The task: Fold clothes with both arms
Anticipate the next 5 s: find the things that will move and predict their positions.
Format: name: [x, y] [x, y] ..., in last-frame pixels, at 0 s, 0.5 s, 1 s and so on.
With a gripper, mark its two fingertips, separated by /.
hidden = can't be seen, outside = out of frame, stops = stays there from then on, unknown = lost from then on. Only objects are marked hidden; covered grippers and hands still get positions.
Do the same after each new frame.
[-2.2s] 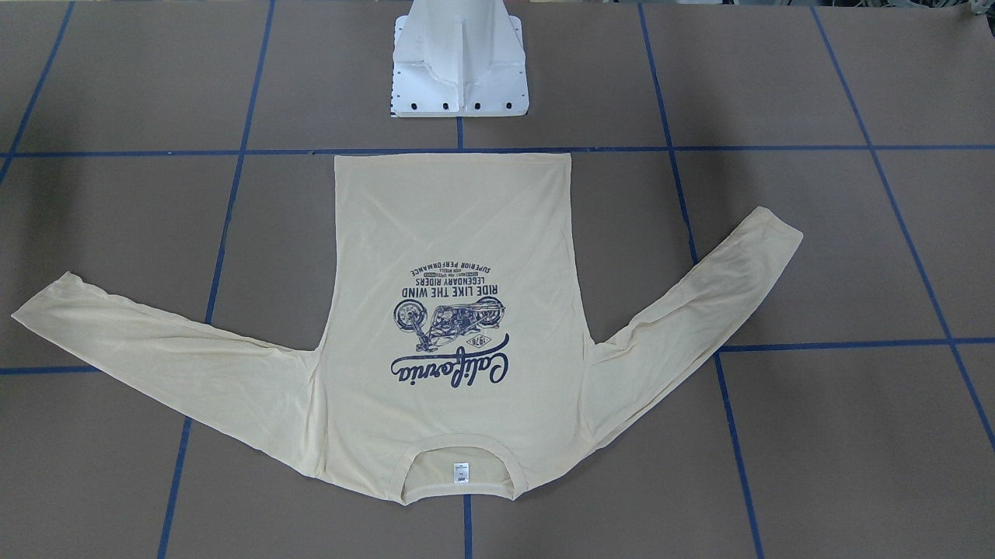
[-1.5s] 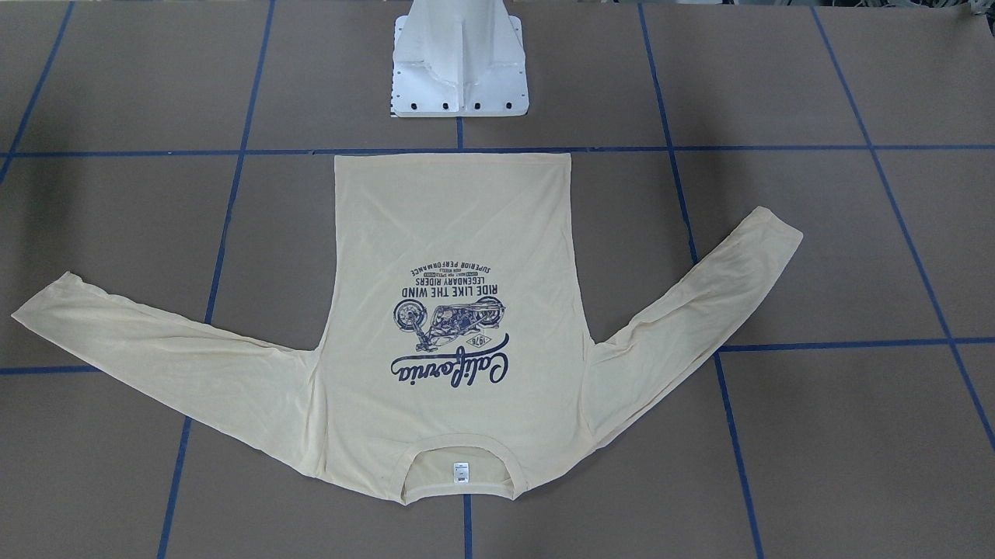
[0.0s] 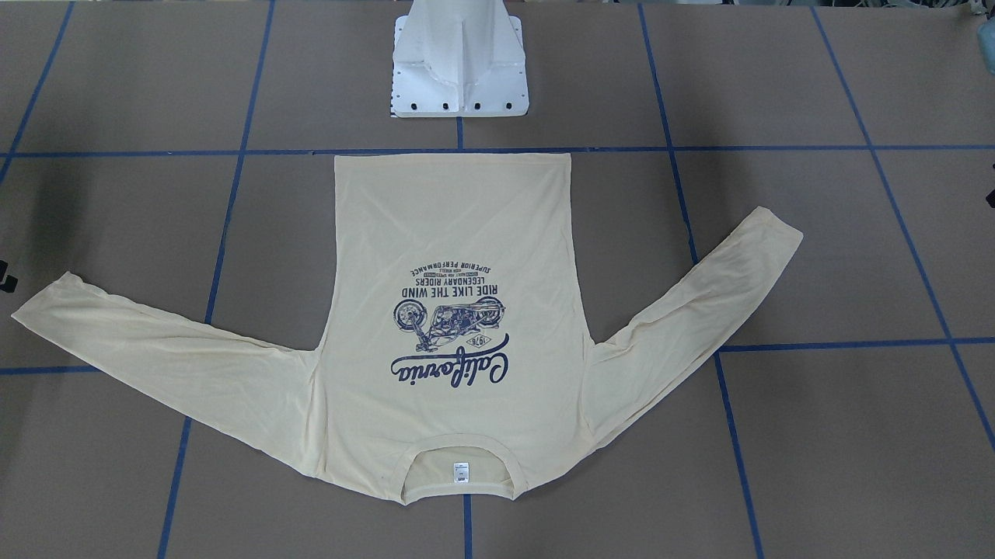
cream long-sleeve printed shirt: [438, 337] [438, 337] [438, 337] [438, 337] [438, 337] [438, 337] [438, 337] [443, 337] [455, 337] [466, 337] [477, 336]
robot's right gripper: [12, 283]/outside [37, 301]/outside [40, 313]/outside [37, 314]/outside [35, 314]/[3, 310] [25, 318]/[25, 318] [26, 313]/[26, 313] [41, 311]/[41, 311] [178, 322]/[178, 322] [311, 336]/[311, 336] [415, 340]/[415, 340]

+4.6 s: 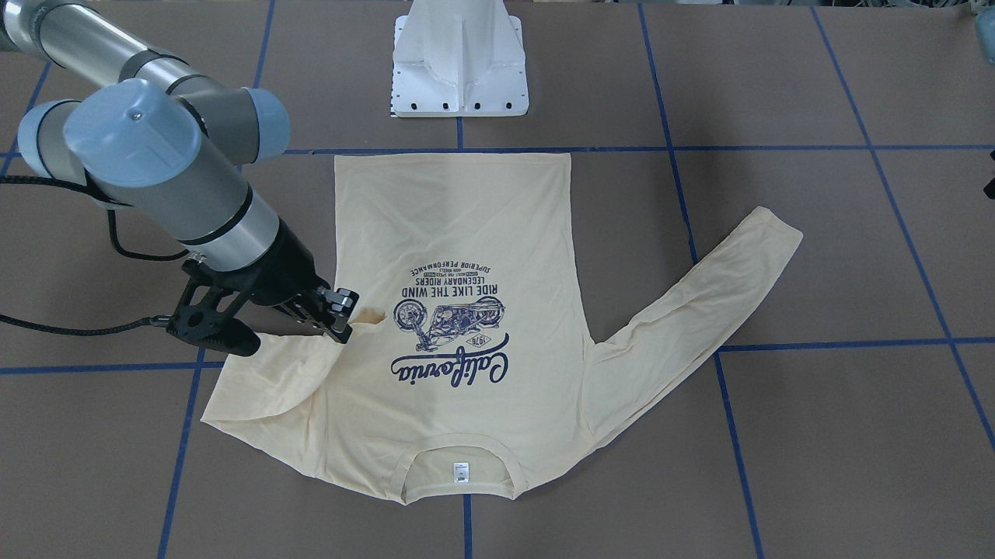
cream long-sleeve printed shirt: [470, 337] [480, 336] [485, 334] stops
robot's left gripper: outside/[990, 197] outside/[990, 198] outside/[990, 197] outside/[990, 197] outside/[991, 196] outside/[991, 196] outside/[974, 201] [921, 222]/[874, 211] [850, 221]/[807, 213] [842, 231]/[808, 226] [827, 238]/[798, 233]
robot's right gripper: [340, 337]/[340, 337] [446, 339]/[446, 339] [545, 325]/[545, 325] [573, 337]/[573, 337] [594, 341]/[594, 341] [603, 336]/[598, 336] [632, 328]/[581, 327] [470, 322]/[414, 312] [347, 322]/[295, 310] [325, 323]/[274, 310] [323, 322]/[272, 310]

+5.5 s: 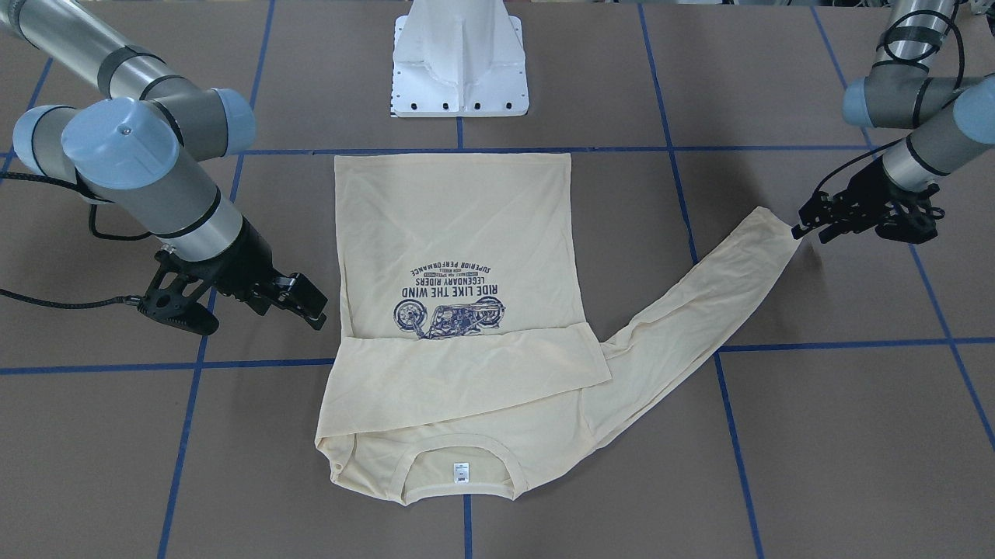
cream long-sleeve printed shirt: [491, 332] [491, 332] [491, 332] [491, 332] [490, 332] [485, 333] [478, 333] [472, 332] [465, 331] stops
robot's left gripper: [820, 240]/[793, 236] [811, 240]/[787, 236] [807, 240]/[785, 236] [796, 238]/[795, 238] [776, 221]/[776, 221] [705, 243]/[705, 243] [602, 265]/[602, 265] [477, 262]/[477, 262] [399, 284]/[399, 284] [386, 302]/[386, 302] [355, 316]/[350, 316]
robot's right gripper: [320, 324]/[269, 311] [319, 324]/[268, 311] [319, 324]/[268, 311] [319, 324]/[268, 311] [299, 330]/[248, 315] [233, 338]/[181, 324] [182, 345]/[129, 331] [167, 347]/[114, 332] stops

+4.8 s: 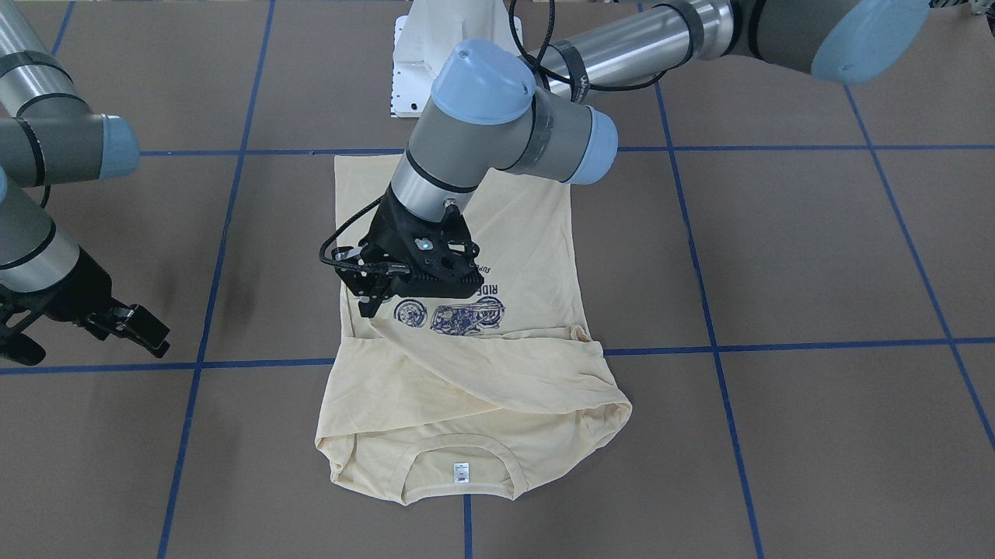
robot's left gripper: [368, 310]/[368, 310] [353, 317]/[332, 316] [388, 285]/[334, 278] [494, 201]/[448, 188] [552, 158]/[509, 144] [582, 172]/[539, 163] [588, 179]/[545, 171] stops
robot's right gripper: [163, 351]/[111, 335] [164, 351]/[112, 335] [202, 332]/[154, 314] [292, 265]/[250, 248] [334, 216]/[296, 200] [338, 192]/[302, 175] [341, 170]/[306, 155] [344, 165]/[314, 151] [348, 164]/[318, 150] [350, 163]/[320, 149] [350, 160]/[329, 150]

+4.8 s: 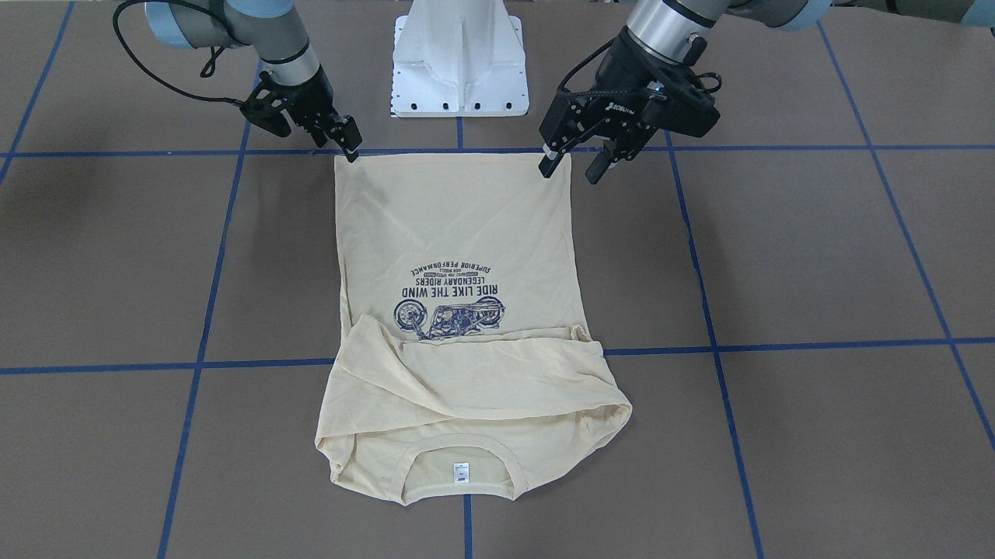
robot's left gripper: [588, 181]/[545, 174] [588, 181]/[545, 174] [593, 183]/[551, 177] [625, 188]/[588, 193] [596, 153]/[567, 161] [580, 148]/[556, 155] [571, 151]/[552, 157] [572, 152]/[556, 157] [571, 153]/[556, 158] [565, 156]/[564, 156] [565, 134]/[565, 134]
robot's right gripper: [353, 161]/[324, 147] [345, 159]/[335, 154] [337, 161]/[337, 161] [338, 153]/[338, 153] [337, 151]/[337, 151] [337, 151]/[337, 151] [337, 151]/[337, 151] stops

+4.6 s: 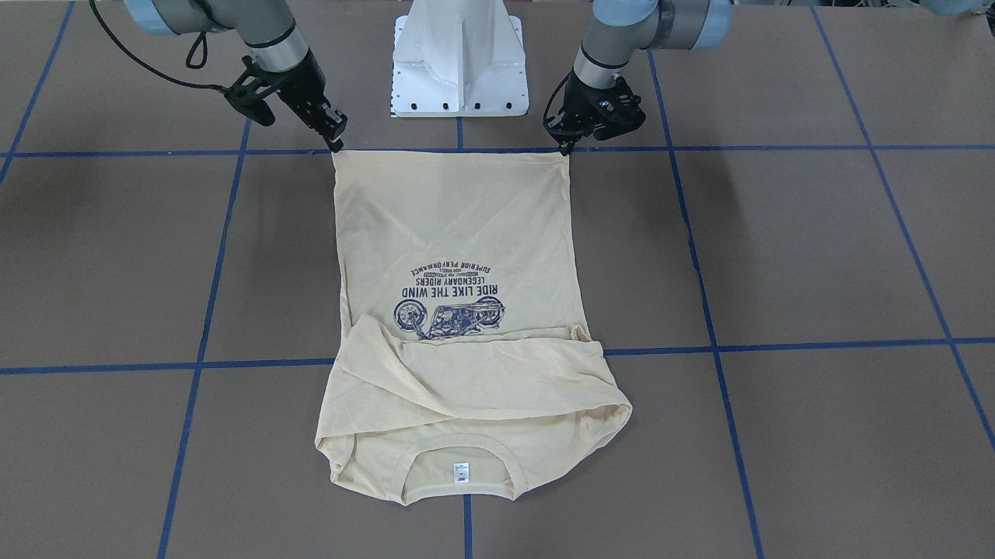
cream long-sleeve printed shirt: [462, 329] [462, 317] [463, 304] [463, 292] [467, 322] [471, 350] [473, 354] stops
robot's left gripper: [564, 154]/[564, 154] [566, 122]/[566, 122] [558, 85]/[558, 85] [565, 111]/[565, 111] [582, 179]/[582, 179] [604, 238]/[604, 238] [613, 307]/[613, 307] [624, 349]/[624, 349] [630, 377]/[629, 377] [631, 389]/[631, 389] [633, 390]/[633, 390]
robot's right gripper: [338, 150]/[338, 150] [332, 137]/[332, 137] [329, 103]/[329, 103] [329, 133]/[329, 133] [328, 230]/[328, 230] [324, 317]/[324, 317] [335, 369]/[335, 369] [341, 396]/[341, 396] [338, 405]/[338, 405] stops

